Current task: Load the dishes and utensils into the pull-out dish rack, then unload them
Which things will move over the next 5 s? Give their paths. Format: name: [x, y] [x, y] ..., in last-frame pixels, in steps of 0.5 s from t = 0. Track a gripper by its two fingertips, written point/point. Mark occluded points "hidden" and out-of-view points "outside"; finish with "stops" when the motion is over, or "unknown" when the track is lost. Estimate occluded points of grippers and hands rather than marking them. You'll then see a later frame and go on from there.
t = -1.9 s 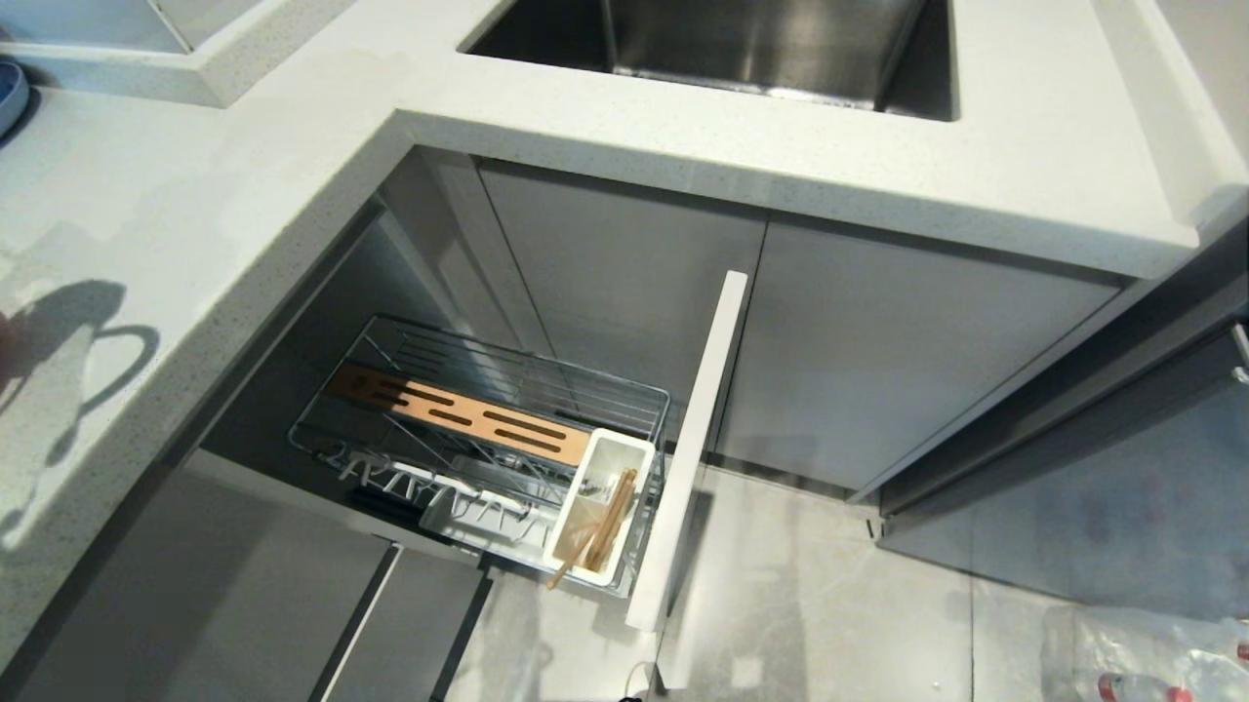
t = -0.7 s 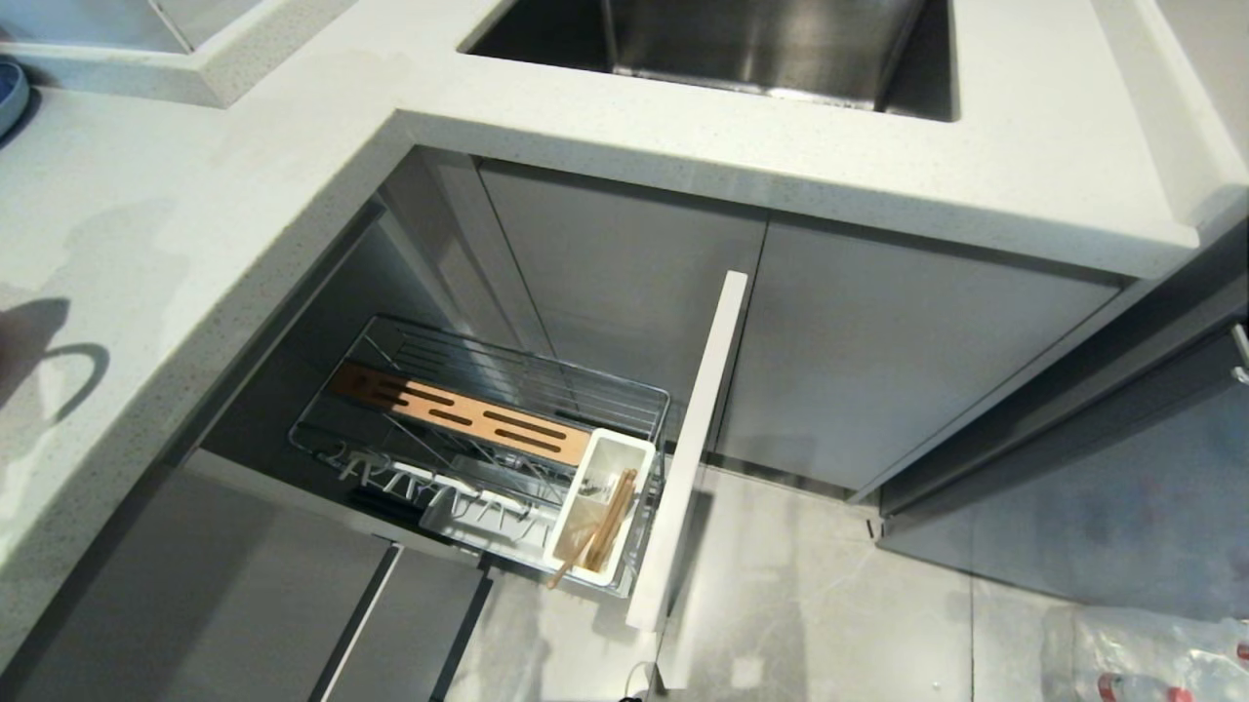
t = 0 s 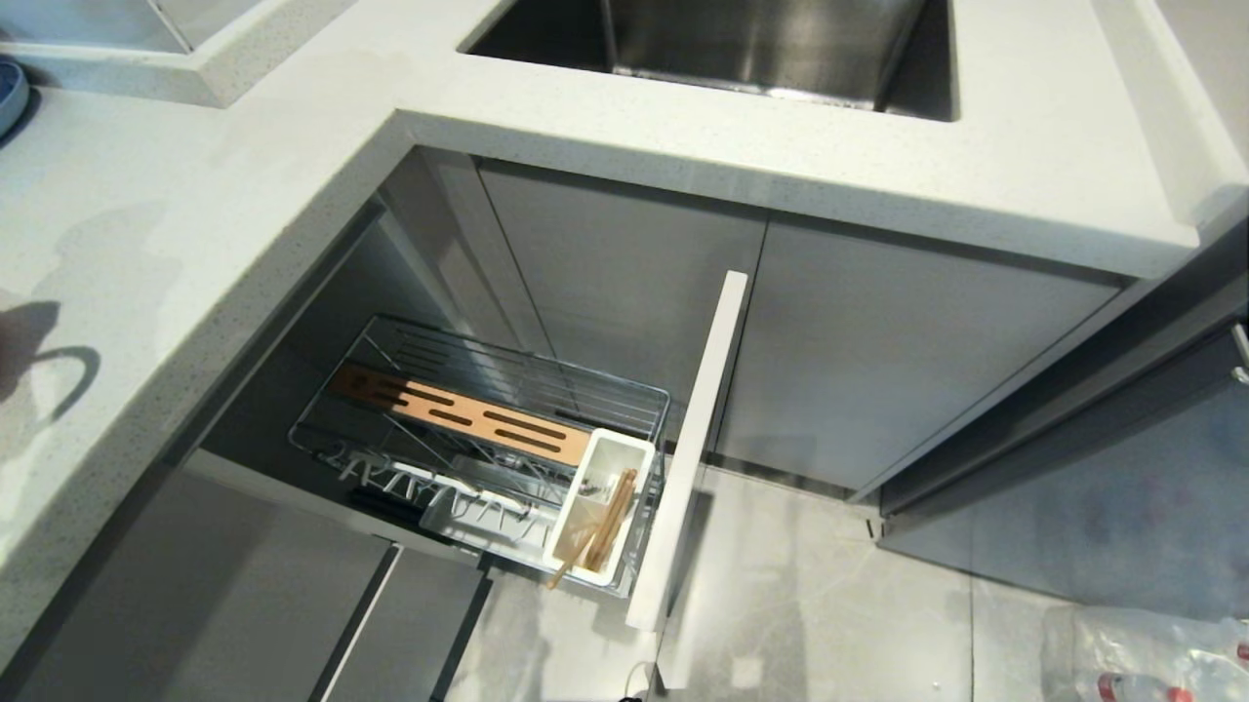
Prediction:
robot's left gripper: outside outside outside outside [63, 135]/[65, 131] [339, 282]/[341, 279] [490, 454]/[493, 453] [527, 509]/[530, 508] [515, 550]/[572, 524] [515, 572]/[595, 528] [513, 593]/[603, 543]

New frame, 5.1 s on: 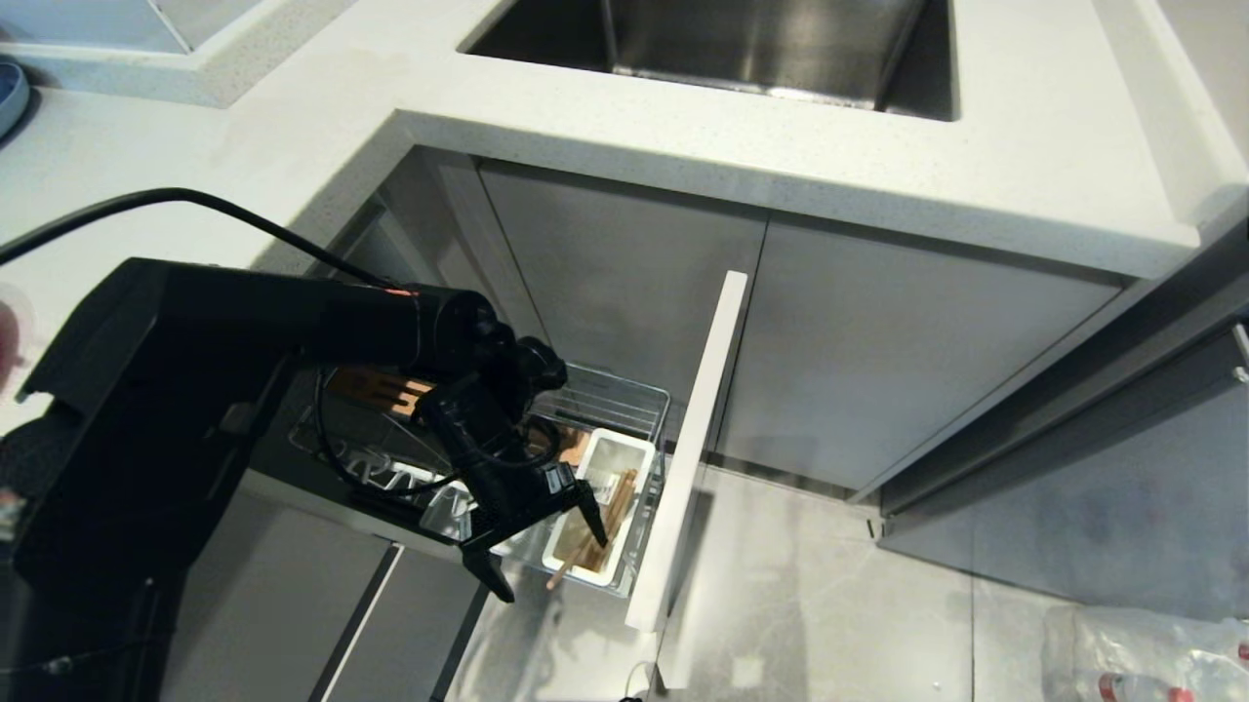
wooden chopstick: [580, 548] [580, 548] [580, 548] [580, 548] [578, 546] [570, 540] [562, 534] [550, 522] [531, 505] [513, 487] [406, 398]
robot's left gripper: [513, 594]/[603, 545] [524, 617]/[616, 561] [522, 625]/[615, 568] [522, 628]/[616, 572] [542, 612]/[592, 582] [563, 598]/[571, 593] [561, 585]/[568, 580] [556, 565]/[564, 560] [548, 542]/[556, 536] [533, 521]/[542, 514] [498, 496]/[508, 487]

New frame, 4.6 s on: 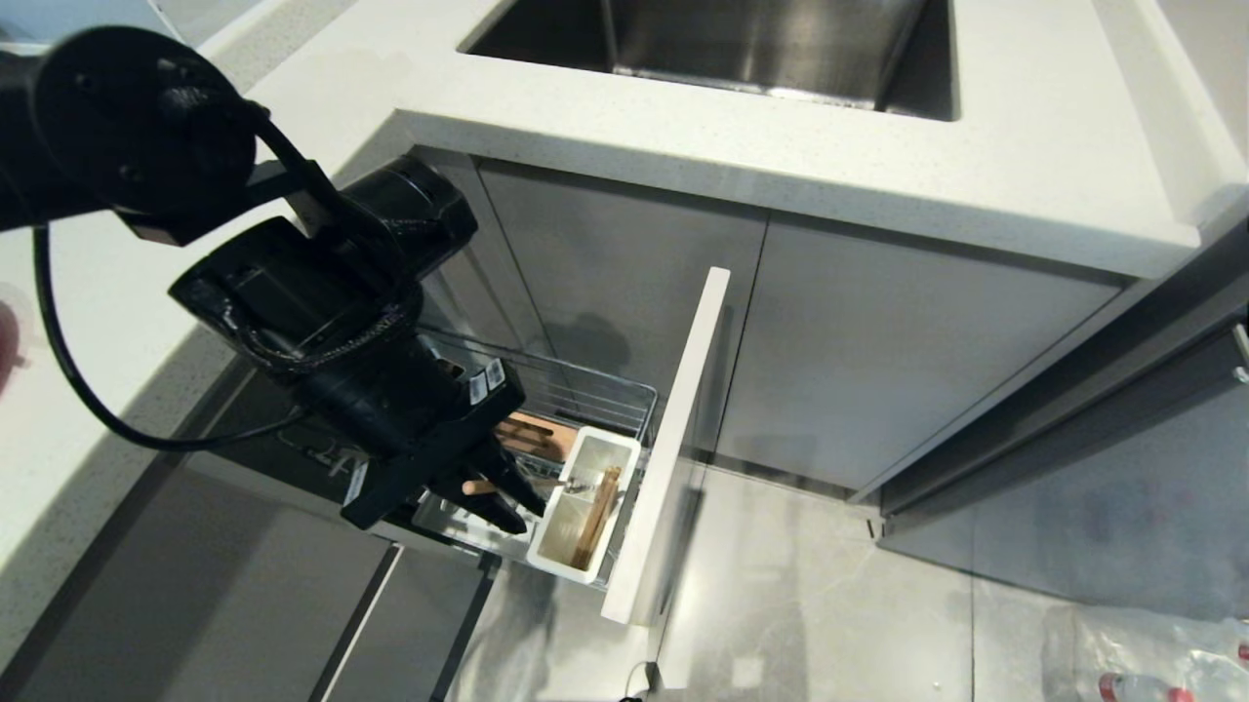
wooden chopstick: [509, 484] [380, 376] [250, 269] hidden hidden hidden hidden hidden hidden hidden hidden
robot's left gripper: [527, 519]/[537, 511] [485, 488]/[496, 480] [287, 318]/[298, 308] outside outside outside outside outside outside outside outside

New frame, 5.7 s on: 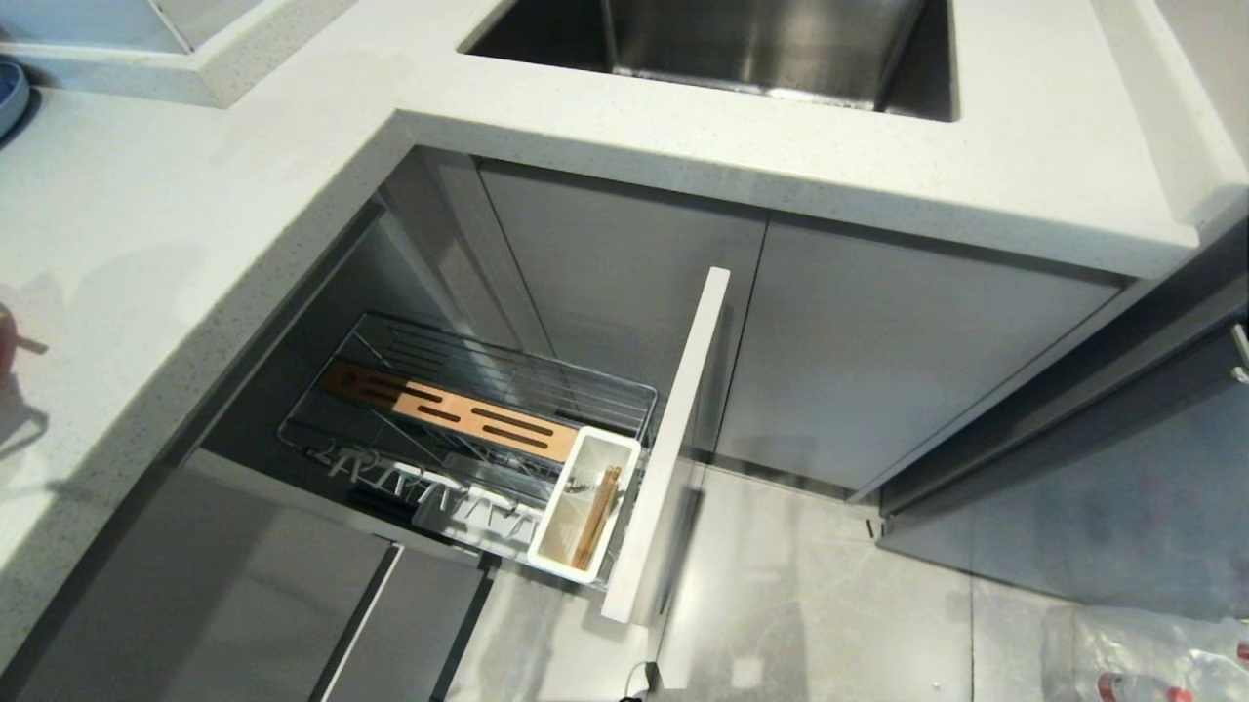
pull-out dish rack drawer: [527, 458] [527, 458] [527, 458] [527, 458] [527, 458] [527, 458] [527, 458] [527, 458] [524, 457] [504, 451] [484, 445]
robot's left gripper: outside outside outside outside outside [507, 225]/[508, 222] [697, 403]/[700, 402] [735, 458]/[738, 458] [709, 456]/[712, 456] [677, 436]/[679, 436] [642, 416]/[645, 416]

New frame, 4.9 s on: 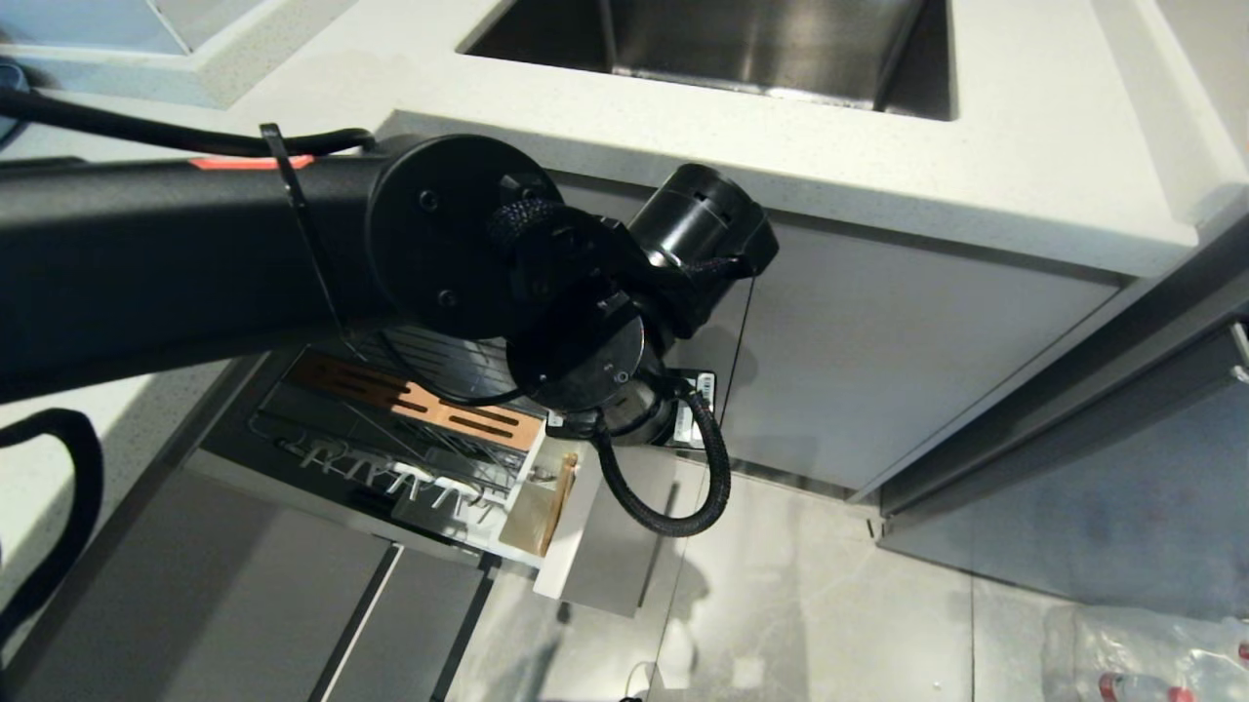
pull-out dish rack drawer: [488, 447] [461, 437] [432, 425] [409, 414] [396, 407] [387, 402] [383, 400] [379, 399] [370, 396] stops
robot's left gripper: [647, 419]/[650, 419] [600, 399]/[602, 399] [528, 374]/[530, 374] [446, 354]/[449, 354] [394, 347]/[396, 347] [375, 342]/[377, 342] [356, 339]/[359, 340] [345, 339]/[348, 339] [373, 338]/[376, 338] [381, 302]/[384, 303] [248, 180]/[251, 180]

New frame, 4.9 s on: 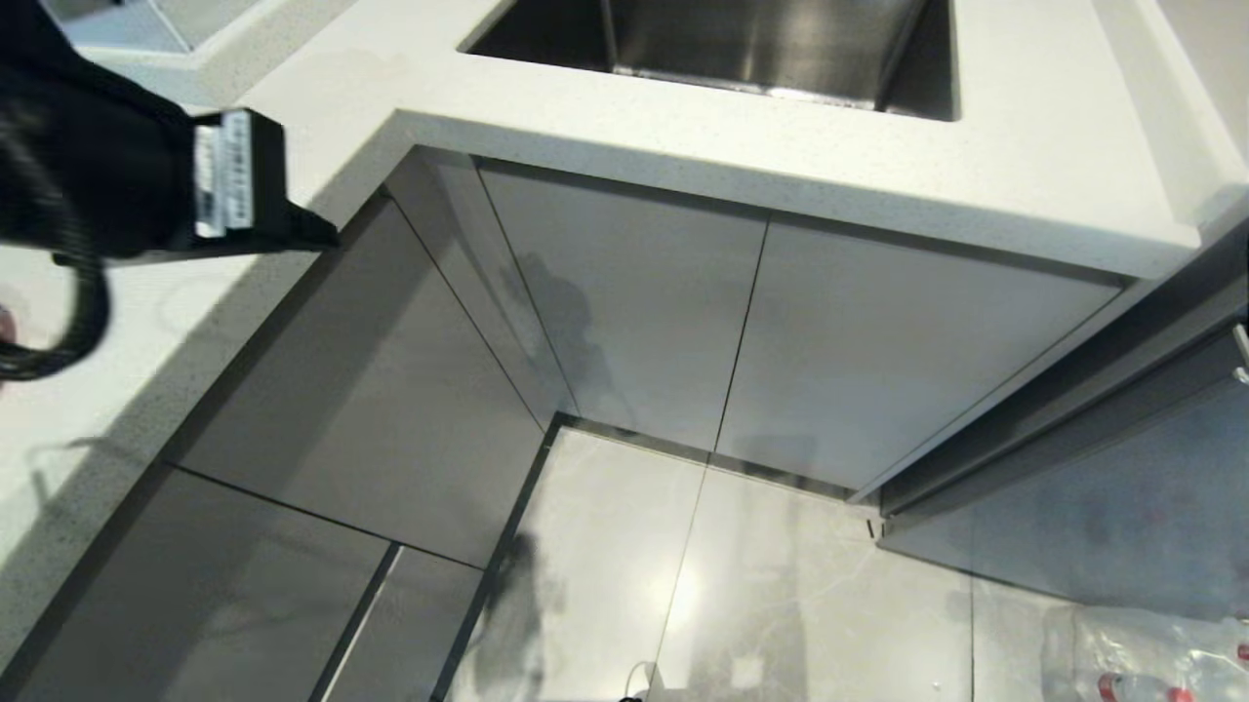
pull-out dish rack drawer: [367, 394] [367, 394] [367, 394] [367, 394] [367, 394] [372, 397] [392, 413] [423, 445] [450, 478] [467, 509] [480, 530]
wooden chopstick: hidden hidden hidden hidden hidden hidden [27, 320] [82, 321] [148, 339] [204, 360] [242, 378]
robot's left gripper: [321, 231]/[324, 231] outside outside outside outside stops

